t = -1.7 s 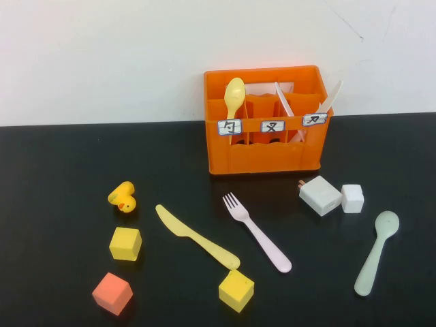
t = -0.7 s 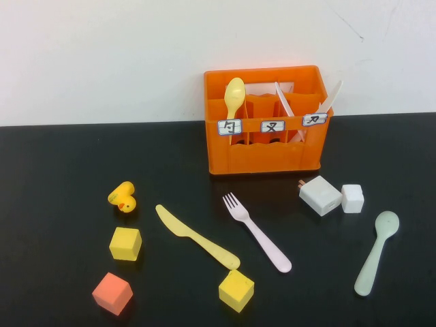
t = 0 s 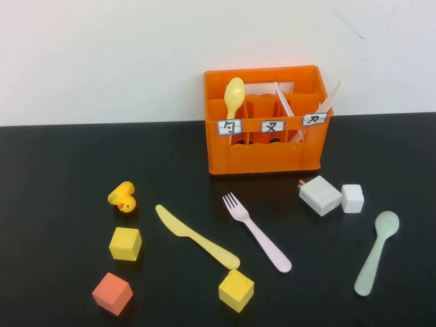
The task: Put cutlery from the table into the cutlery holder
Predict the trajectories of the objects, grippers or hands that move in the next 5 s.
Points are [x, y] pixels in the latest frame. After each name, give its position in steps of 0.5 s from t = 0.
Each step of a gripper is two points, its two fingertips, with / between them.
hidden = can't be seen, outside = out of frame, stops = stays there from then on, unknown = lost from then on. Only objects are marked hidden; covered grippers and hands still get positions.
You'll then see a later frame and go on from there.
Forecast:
yellow plastic knife: [198, 238] [198, 238] [198, 238] [198, 238] [198, 238] [198, 238] [198, 238] [197, 239] [190, 244] [183, 248] [180, 251]
robot's left gripper: outside outside outside outside [68, 264]/[68, 264] [156, 211]/[156, 211] [198, 253]/[226, 239] [189, 245]/[220, 235] [180, 244]/[208, 244] [181, 262]/[208, 261] [176, 260]/[203, 259]

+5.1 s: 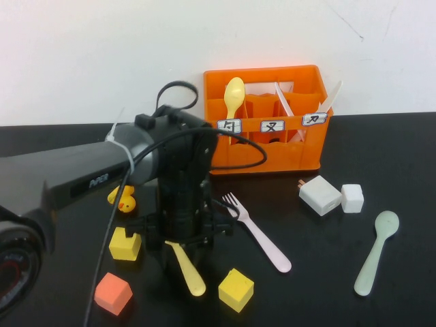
yellow plastic knife: [179, 251] [183, 253] [182, 234] [192, 124] [256, 29] [287, 21] [285, 41] [282, 67] [293, 103] [295, 104] [297, 104]
robot's left gripper: [174, 265]/[200, 263] [186, 268]/[195, 267] [186, 254]/[195, 253] [190, 150]/[199, 148] [263, 25]/[272, 23] [296, 19]/[304, 17] [290, 62]/[297, 61] [288, 79]/[295, 78] [287, 80]/[309, 82] [281, 36]/[284, 37] [175, 102]/[175, 102]

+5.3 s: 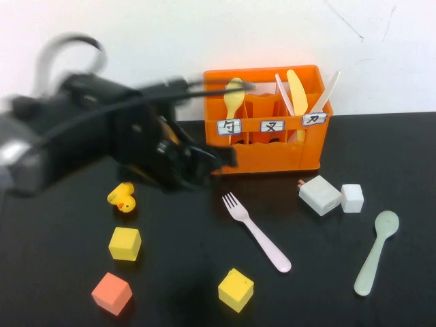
pink plastic fork: [258, 233] [253, 236] [248, 238] [243, 241] [231, 197] [220, 152] [235, 71] [262, 54] [267, 69] [274, 94] [283, 114]
robot's left gripper: [206, 182]/[207, 182] [244, 216]/[270, 206] [243, 225]/[272, 226] [233, 234]/[253, 235] [244, 227]/[247, 228] [233, 158]/[236, 159] [233, 14]/[237, 14] [275, 21]/[278, 21] [257, 49]/[260, 48] [252, 51]/[278, 52] outside
robot's right gripper: outside outside outside outside outside outside outside outside outside outside [431, 214]/[431, 214]

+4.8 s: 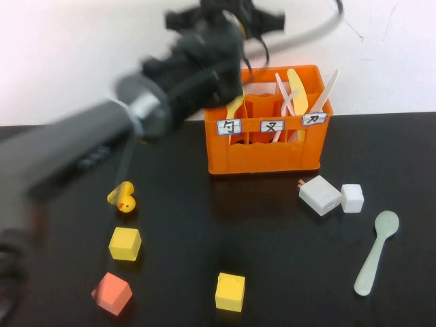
pale green plastic spoon: [377, 252] [377, 252] [375, 251] [368, 247] [364, 244] [364, 244] [364, 244] [364, 244] [375, 247] [386, 249] [388, 249]
robot's left gripper: outside [179, 56]/[179, 56] [97, 187]/[97, 187] [61, 231]/[61, 231] [63, 228]/[63, 228] [65, 230]/[65, 230] [64, 231]/[64, 231] [68, 234]/[68, 234] [77, 243]/[77, 243] stops
robot's right gripper: outside [406, 199]/[406, 199] [405, 247]/[405, 247] [364, 219]/[364, 219] [338, 239]/[338, 239] [357, 256]/[357, 256] [368, 238]/[369, 237] [355, 227]/[378, 223] [367, 261]/[389, 254] [388, 268]/[408, 258] [371, 254]/[389, 244]

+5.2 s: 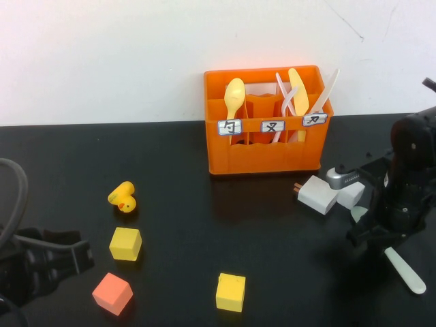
pale green plastic spoon: [388, 249] [384, 253] [396, 186] [332, 74] [266, 35] [252, 62] [238, 89] [223, 117] stops
robot's left gripper: [78, 244]/[78, 244] [79, 245]/[79, 245] [77, 244]/[77, 244] [72, 239]/[72, 239] [67, 234]/[67, 234] [67, 234]/[67, 234] [65, 231]/[65, 231] outside outside outside outside
robot's right gripper: [374, 258]/[388, 250] [377, 255]/[384, 251] [385, 184]/[392, 180] [325, 76]/[333, 75] [257, 42]/[263, 39] [219, 69]/[225, 67] [200, 107]/[216, 97] [206, 57]/[209, 52] [366, 27]/[367, 26] outside outside

